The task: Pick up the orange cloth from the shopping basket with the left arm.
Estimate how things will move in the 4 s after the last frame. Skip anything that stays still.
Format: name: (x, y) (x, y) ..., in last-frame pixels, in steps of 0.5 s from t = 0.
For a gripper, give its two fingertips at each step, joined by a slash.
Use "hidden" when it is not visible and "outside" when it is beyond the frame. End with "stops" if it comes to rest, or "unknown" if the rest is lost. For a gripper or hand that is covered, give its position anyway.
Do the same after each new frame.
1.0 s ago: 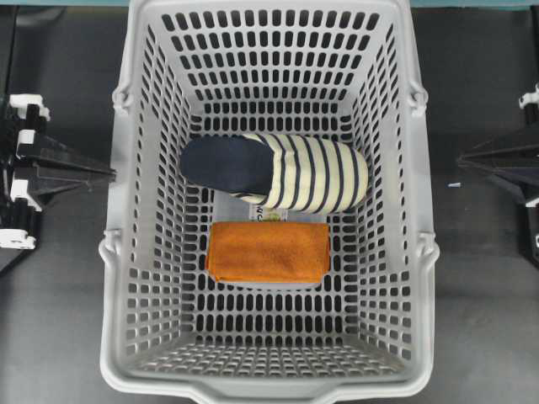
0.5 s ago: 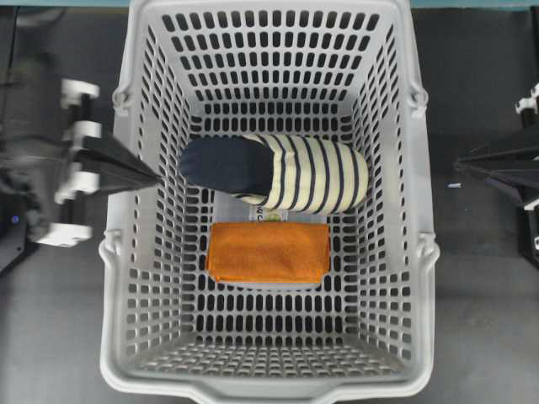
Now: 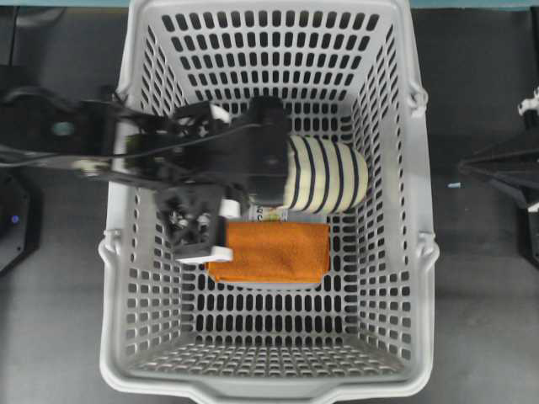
orange cloth: (268, 252) (268, 252) (266, 253) (276, 241) (266, 219) (262, 214) stops
robot's left gripper: (262, 193)/(263, 207) (289, 211)/(289, 274) (292, 227)/(291, 266) (309, 231)/(309, 241) (296, 202)/(295, 214) (293, 199)/(293, 212) (293, 199)/(292, 212) stops
robot's right gripper: (481, 172)/(480, 159) (489, 174)/(487, 161) (493, 175)/(491, 162) (498, 173)/(496, 160) (500, 173)/(498, 159) (504, 172)/(502, 159) (504, 173)/(502, 159) (505, 175)/(503, 162) (506, 178)/(504, 165)

